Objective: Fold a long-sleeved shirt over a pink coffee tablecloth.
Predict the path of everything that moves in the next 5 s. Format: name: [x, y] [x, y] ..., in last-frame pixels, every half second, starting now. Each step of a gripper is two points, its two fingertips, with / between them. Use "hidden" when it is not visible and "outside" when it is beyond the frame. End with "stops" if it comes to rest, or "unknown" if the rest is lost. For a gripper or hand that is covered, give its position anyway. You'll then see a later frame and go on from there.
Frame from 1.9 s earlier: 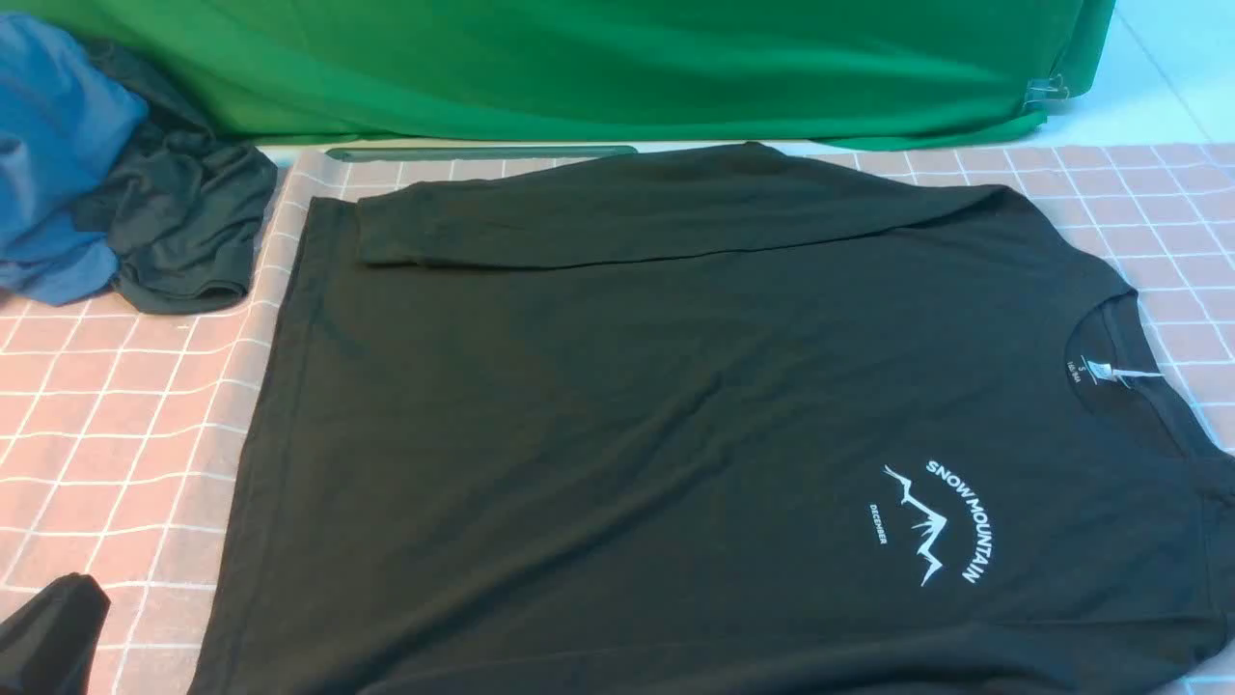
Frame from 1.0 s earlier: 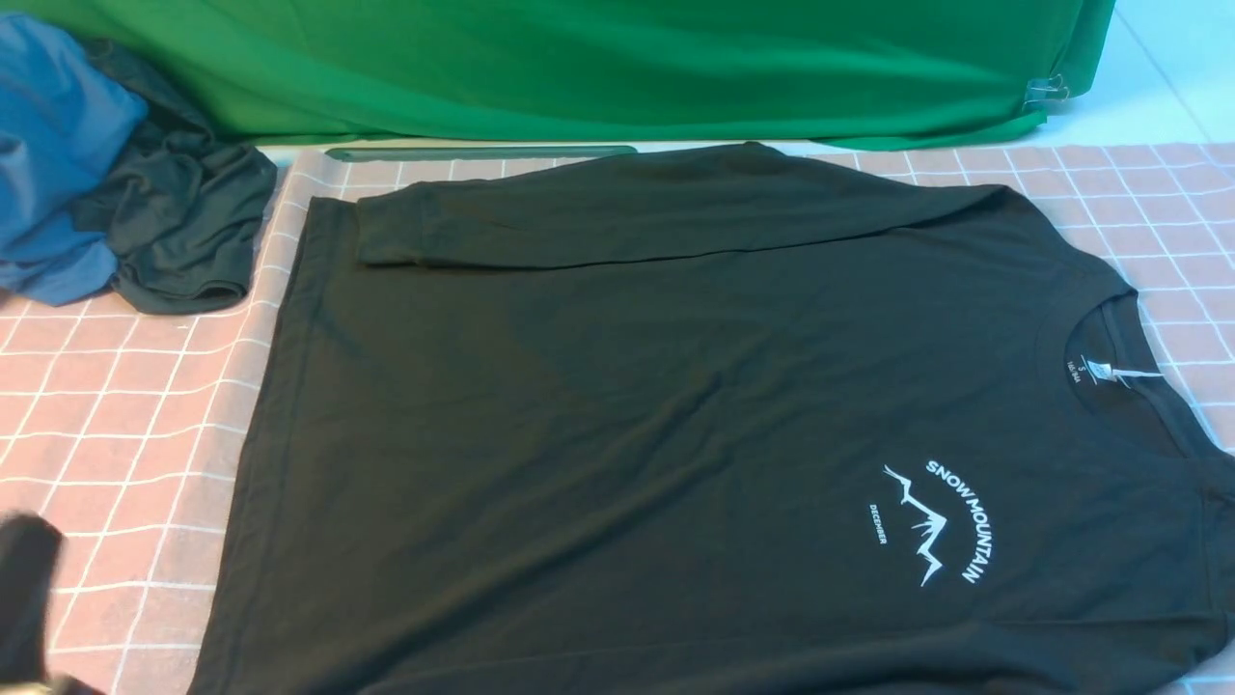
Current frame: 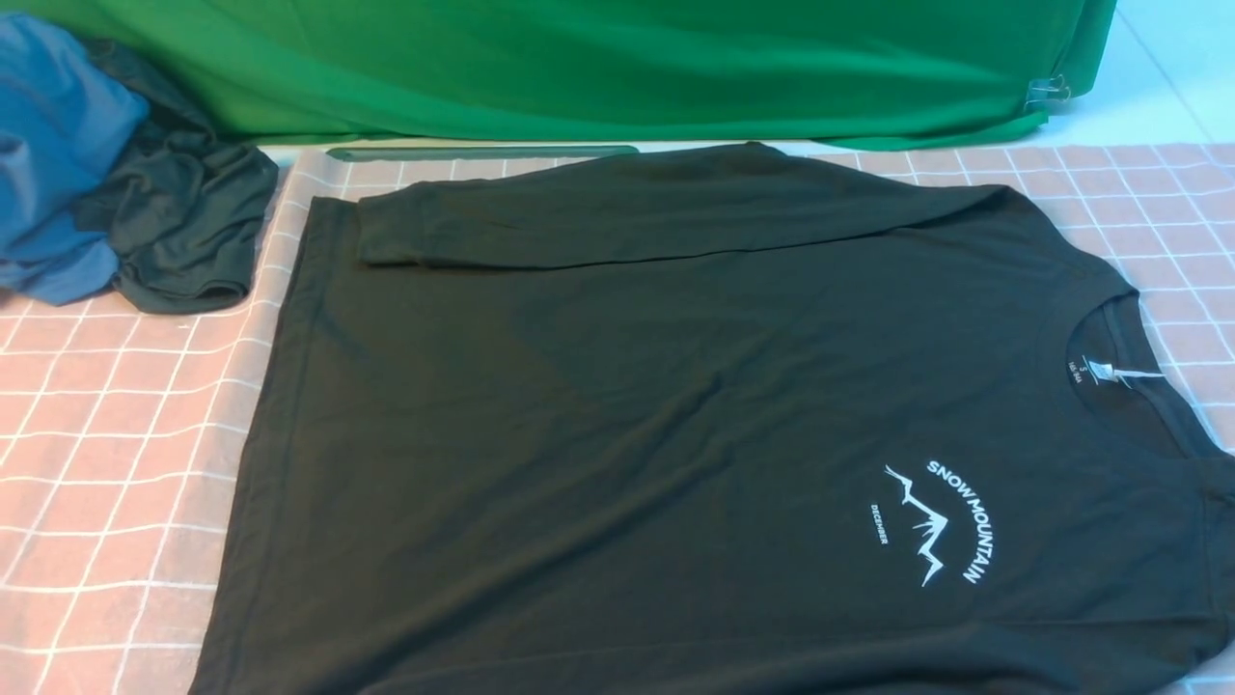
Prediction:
dark long-sleeved shirt: [695, 444] [695, 444] [695, 444] [695, 444] [695, 444] [695, 444] [692, 442] [685, 436] [675, 429] stops
robot's left gripper: outside [172, 646]/[175, 645] outside outside outside outside [323, 649]/[332, 649] [273, 331]/[282, 330] [286, 263]/[294, 263] [322, 232]/[330, 233] [307, 217]/[348, 227]

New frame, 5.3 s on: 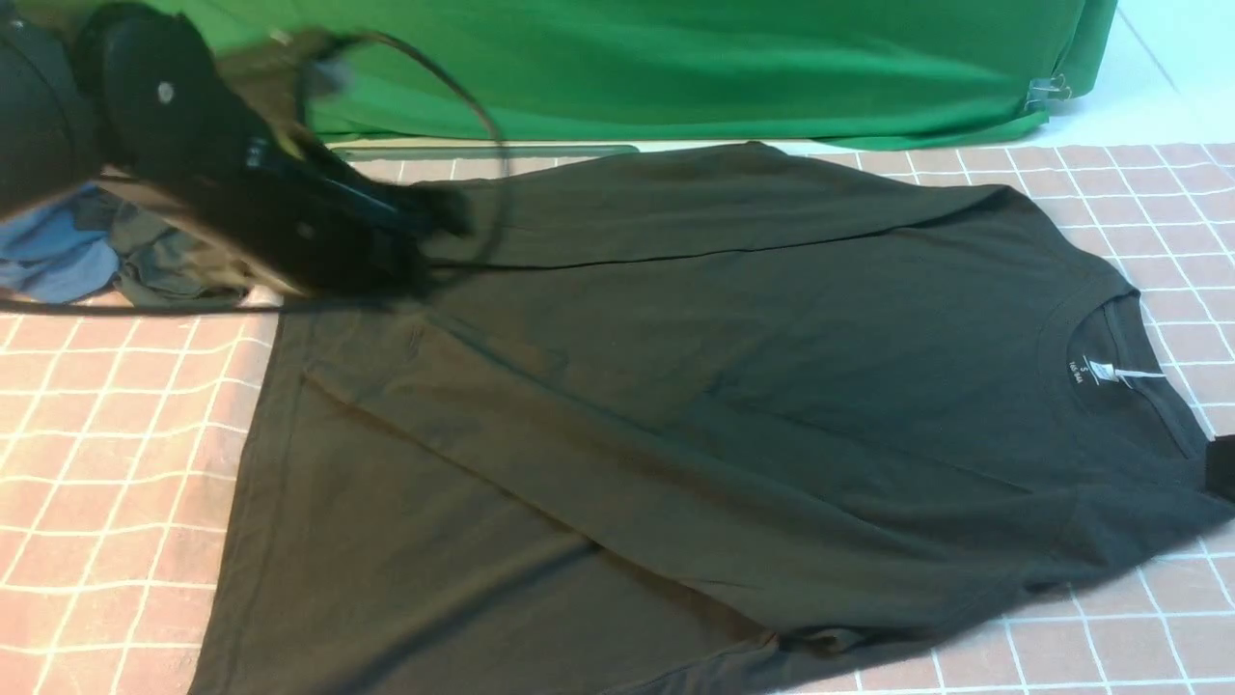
robot's left gripper: [385, 285]/[428, 278] [822, 582]/[829, 583] [828, 646]/[913, 667] [843, 628]/[872, 639] [857, 666]/[859, 667] [862, 624]/[900, 642] [842, 627]/[881, 650] [880, 640]/[888, 644] [880, 680]/[895, 686] [685, 362]/[710, 365] [334, 182]/[344, 178]
robot's right gripper: [1233, 453]/outside [1219, 479]/outside [1204, 475]/[1221, 474] [1204, 469]/[1221, 468] stops

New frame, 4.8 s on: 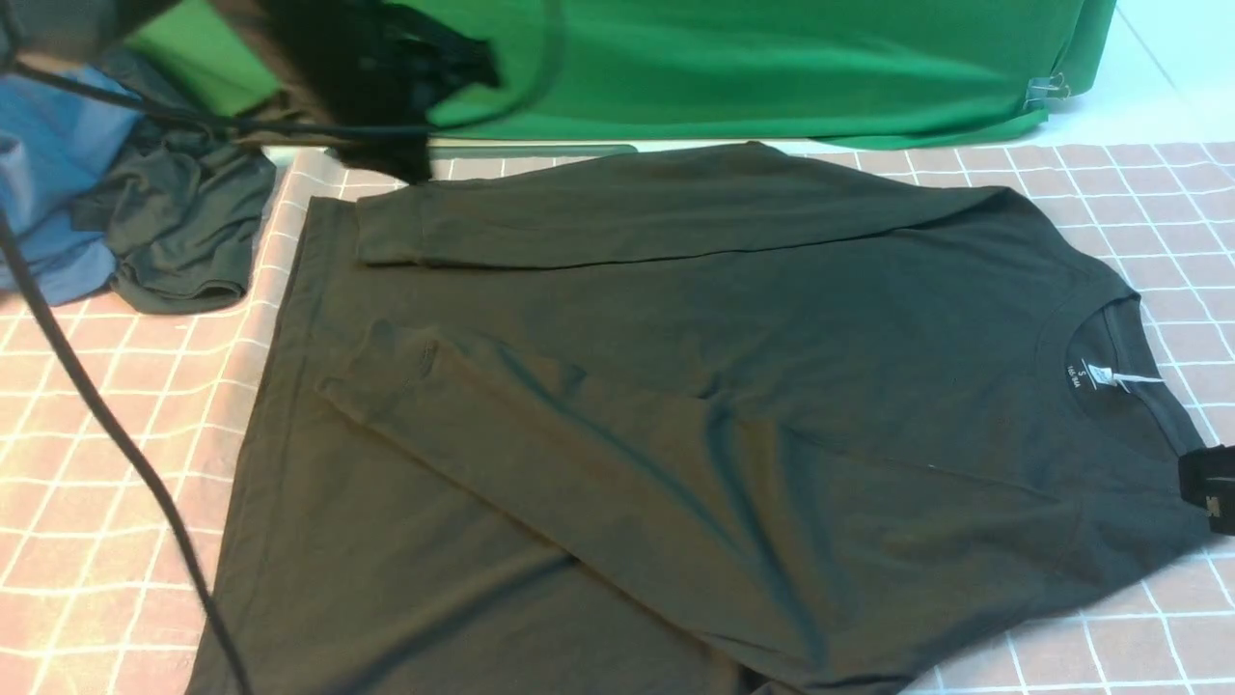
robot's left gripper: [425, 165]/[427, 165] [324, 220]/[364, 204] [343, 247]/[387, 235] [358, 220]/[362, 220] [352, 174]/[356, 173] [356, 235]/[360, 234] [320, 358]/[325, 357] [316, 437]/[321, 436] [317, 474]/[325, 473] [254, 497]/[304, 491] outside
robot's right gripper: [1200, 466]/[1226, 464] [1200, 465]/[1226, 463] [1200, 458]/[1226, 457] [1200, 451]/[1226, 450] [1200, 450]/[1226, 449] [1201, 446]/[1228, 445] [1202, 447]/[1228, 444] [1202, 447]/[1228, 444] [1202, 447]/[1228, 444] [1202, 443]/[1229, 440] [1204, 418]/[1230, 415]

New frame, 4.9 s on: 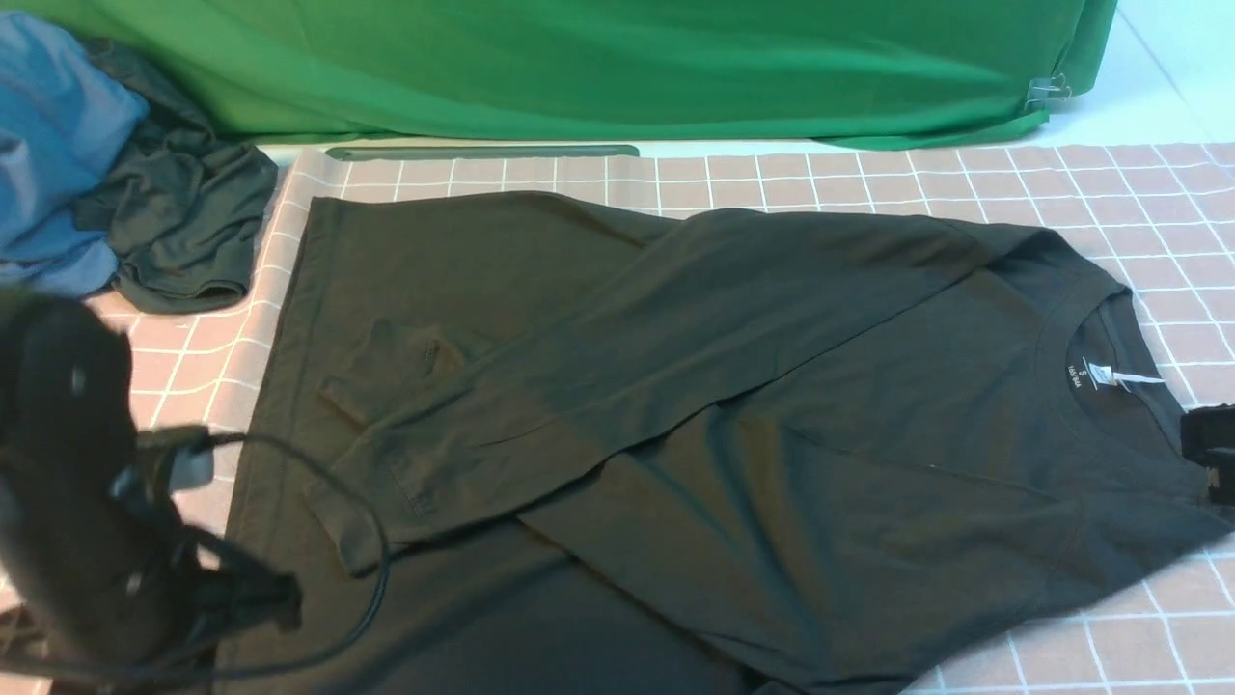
dark long-sleeved shirt: [673, 450] [673, 450] [672, 450] [669, 451] [668, 452] [668, 452] [672, 451] [686, 418] [700, 356] [702, 342] [701, 342]
robot's left gripper: outside outside [192, 686]/[198, 685] [148, 655]/[155, 654] [146, 657]/[153, 656] [151, 647]/[158, 646] [132, 668]/[138, 667] [173, 479]/[179, 478] [264, 256]/[269, 254] [293, 272]/[297, 270] [284, 284]/[289, 282]
robot's right gripper: [1204, 424]/[1230, 421] [1204, 412]/[1231, 409] [1196, 451]/[1221, 447] [1071, 554]/[1134, 538] [999, 600]/[1075, 563] [1059, 607]/[1066, 603] [1090, 621]/[1096, 617] [1080, 485]/[1087, 482] [1008, 319]/[1014, 317] [909, 259]/[967, 240] [761, 339]/[815, 307]

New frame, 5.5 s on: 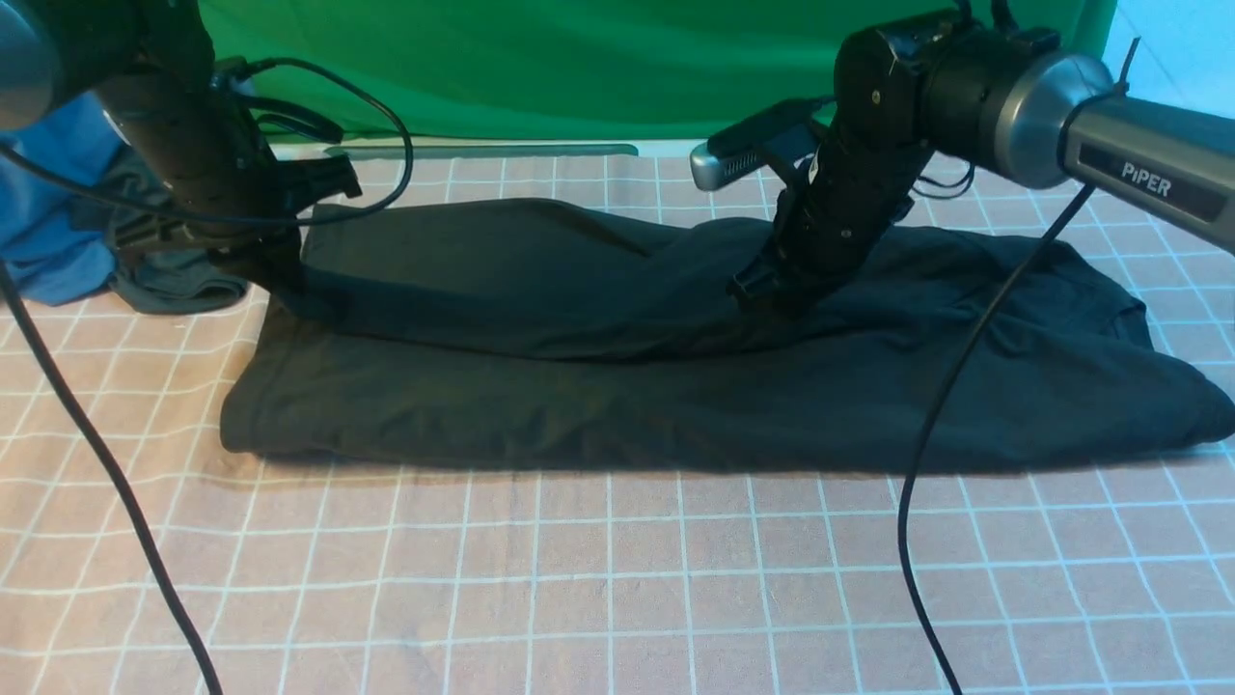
dark long-sleeved shirt: [700, 342] [692, 325] [684, 308] stops
robot's left gripper: [284, 282]/[289, 280] [283, 215]/[287, 214] [295, 215]/[299, 213] [290, 206]/[304, 201] [290, 196]/[316, 187] [425, 285]/[426, 285] [363, 322]/[365, 322] [370, 342]/[372, 341] stops
robot's right gripper: [778, 300]/[783, 297] [801, 186]/[806, 184] [773, 177]/[777, 175] [749, 159]/[773, 150] [809, 82]/[825, 74] [890, 162]/[896, 159] [1033, 228]/[1062, 221] [940, 278]/[980, 262] [955, 263]/[960, 260] [957, 247]/[992, 231] [948, 282]/[979, 268]

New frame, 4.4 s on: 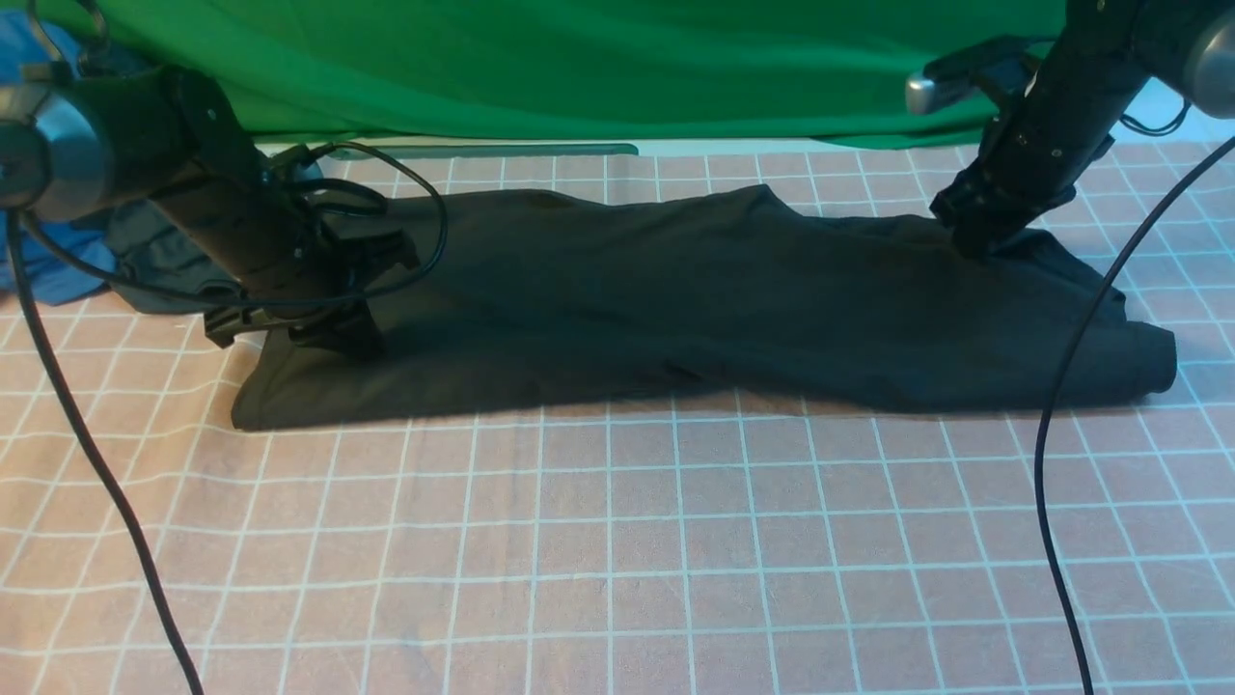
robot's left gripper: [370, 347]/[372, 346] [370, 349]/[372, 349] [370, 350]/[372, 350] [371, 350]/[372, 350] [371, 351]/[373, 350] [337, 205]/[338, 204] [311, 160]/[346, 149] [333, 211]/[370, 201] [311, 153]/[315, 152] [284, 173]/[305, 167] [221, 210]/[235, 207]
robot's right gripper: [958, 241]/[989, 228] [947, 275]/[982, 259] [974, 266]/[980, 264] [987, 204]/[993, 202] [976, 213]/[995, 207] [1045, 137]/[1076, 129] [1033, 89]/[1038, 88] [1031, 90]/[1036, 89] [1024, 90]/[1029, 89] [1009, 89]/[1014, 88] [1100, 54]/[1107, 53]

